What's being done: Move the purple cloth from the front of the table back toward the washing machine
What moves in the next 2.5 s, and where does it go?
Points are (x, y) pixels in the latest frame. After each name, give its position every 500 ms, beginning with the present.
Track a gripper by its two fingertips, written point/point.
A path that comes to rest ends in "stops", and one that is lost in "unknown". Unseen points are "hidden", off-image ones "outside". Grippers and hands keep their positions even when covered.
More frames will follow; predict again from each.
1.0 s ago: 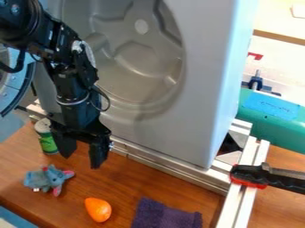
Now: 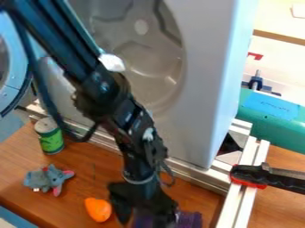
purple cloth: (165, 226) (165, 226) (165, 226) (169, 215) (172, 204) (172, 204)
black robot gripper: (125, 225)/(160, 226) (131, 226)/(163, 226) (135, 226)/(167, 226) (145, 225)/(176, 226) (147, 210)/(177, 220) (139, 199)/(172, 208)

